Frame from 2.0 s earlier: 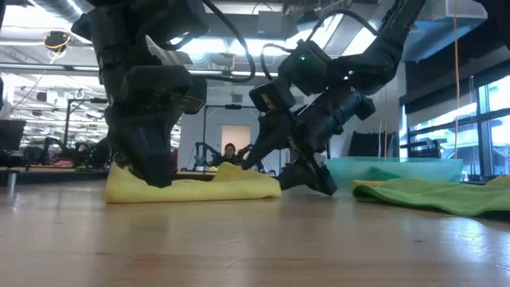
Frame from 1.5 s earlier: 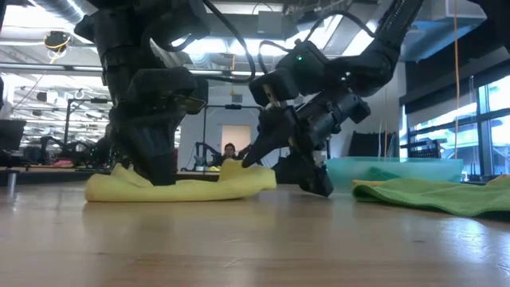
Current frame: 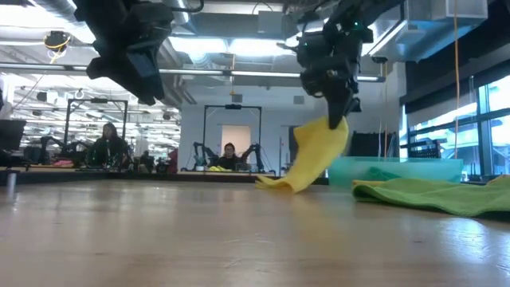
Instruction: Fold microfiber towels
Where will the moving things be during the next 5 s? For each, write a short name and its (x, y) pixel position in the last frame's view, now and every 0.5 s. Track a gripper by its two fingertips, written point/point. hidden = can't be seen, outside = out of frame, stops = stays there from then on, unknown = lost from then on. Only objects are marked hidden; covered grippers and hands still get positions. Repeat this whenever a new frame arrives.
yellow microfiber towel: (312, 155) (332, 153) (351, 151) (371, 149) (371, 150) (372, 152) (375, 152) (380, 154) (384, 163) stops
robot's left gripper: (154, 104)/(162, 99) (154, 104)/(162, 99) (156, 103)/(163, 99) (158, 102)/(166, 98) (154, 101)/(162, 96) (154, 101)/(163, 96) (155, 101)/(163, 96) (155, 101)/(163, 95) (156, 100)/(164, 95) (169, 93)/(177, 86) (215, 75)/(223, 65)
robot's right gripper: (332, 129)/(332, 129) (356, 136)/(356, 136) (371, 125)/(371, 125) (401, 138)/(402, 138) (403, 147)/(403, 147) (399, 142)/(400, 142) (392, 133)/(392, 133) (399, 137)/(400, 137) (400, 137)/(415, 136) (362, 120)/(379, 129) (370, 98)/(377, 111)

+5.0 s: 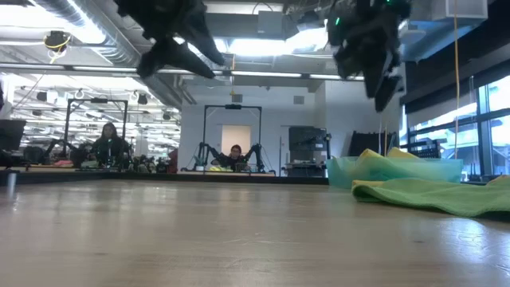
green microfiber towel: (443, 196) (443, 196) (443, 196) (443, 196) (443, 196) (440, 196) (436, 196) (436, 196) (436, 196) (436, 176) (437, 150)
robot's left gripper: (215, 75)/(223, 65) (292, 38)/(299, 24) outside outside outside outside outside (287, 2)/outside (287, 4)/outside (287, 4)/outside (295, 3)/outside
robot's right gripper: (370, 98)/(377, 111) (449, 52)/(454, 74) outside outside outside outside (498, 129)/(483, 132) outside outside outside (503, 100)/(503, 101)

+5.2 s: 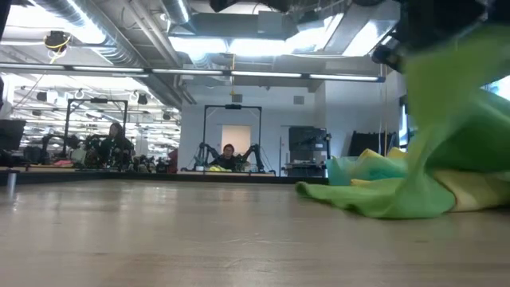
green microfiber towel: (437, 140) (369, 138) (300, 136) (285, 134) (284, 134) (278, 133) (261, 130) (251, 121) (241, 111) (222, 103) (197, 100)
robot's left gripper: (287, 8)/outside (239, 17)/(245, 7) outside (220, 23)/(233, 3) (189, 73)/(204, 57) (191, 72)/(192, 71) (211, 15)/(211, 15) outside outside outside outside
robot's right gripper: (413, 63)/(412, 63) outside (262, 29)/(262, 29) (259, 29)/(259, 29) (258, 28)/(258, 28) (264, 34)/(264, 34) (269, 51)/(269, 53) (246, 33)/(255, 58) (233, 24)/(250, 59) (243, 53)/(258, 72) outside/(245, 15)

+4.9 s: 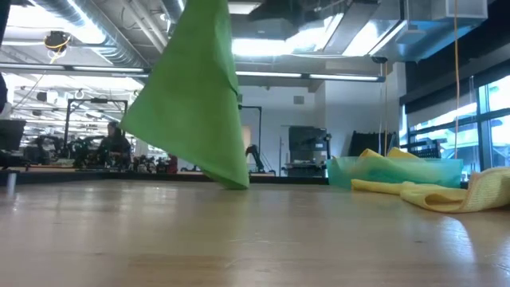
green microfiber towel: (195, 100) (203, 100) (209, 96) (192, 83) (194, 77) (217, 74) (196, 69) (212, 71) (206, 70) (208, 72) (209, 76)
robot's right gripper: outside/(246, 19) outside/(229, 25) outside/(216, 1) outside/(184, 15) outside (165, 9)/(185, 37) (216, 31)/(235, 45) (237, 34)/(256, 43) (247, 37)/(265, 42) (235, 38)/(251, 49) (241, 47)/(244, 49)

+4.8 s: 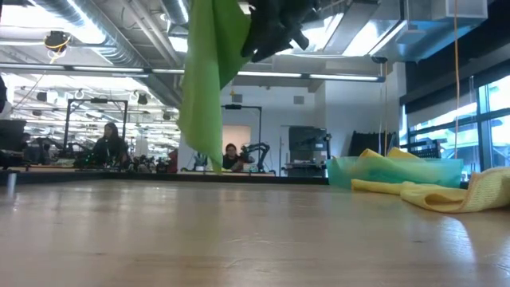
green microfiber towel: (210, 73) (208, 79) (207, 85) (224, 94) (240, 94) (252, 96) (258, 112) (253, 133) (243, 156) (240, 172) (252, 144)
robot's left gripper: outside outside outside (189, 18)/(189, 18) (186, 29)/(186, 29) outside outside (87, 31)/(87, 31) (121, 102)/(121, 102) (131, 120)/(131, 120) (102, 13)/(102, 13)
robot's right gripper: (242, 55)/(251, 60) (246, 39)/(246, 39) (256, 25)/(256, 25) (284, 48)/(284, 48) (293, 27)/(294, 27) (348, 6)/(348, 7) outside/(420, 0) (466, 84)/(464, 85) (348, 136)/(348, 136) (370, 168)/(369, 169) (464, 14)/(462, 16)

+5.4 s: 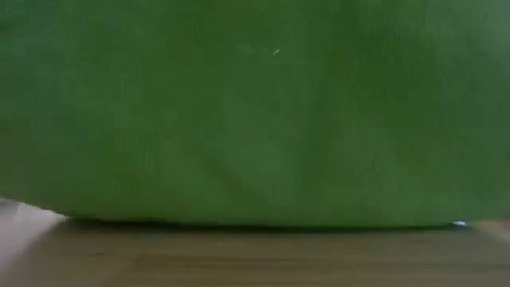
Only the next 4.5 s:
green microfiber towel: (255, 112) (244, 162) (233, 188) (239, 192) (241, 195) (242, 200) (243, 207) stops
robot's left gripper: outside (3, 41)/(3, 41) (85, 151)/(85, 151) (112, 158)/(112, 158) (129, 158)/(129, 158) (124, 158)/(124, 158) (130, 157)/(136, 159) (114, 122)/(120, 119) (89, 97)/(107, 80) (121, 13)/outside
robot's right gripper: outside (475, 121)/(473, 122) (383, 152)/(382, 152) (355, 152)/(355, 152) (359, 177)/(358, 178) (364, 179)/(357, 181) (379, 182)/(373, 186) (420, 147)/(421, 168) outside (499, 15)/(435, 85)

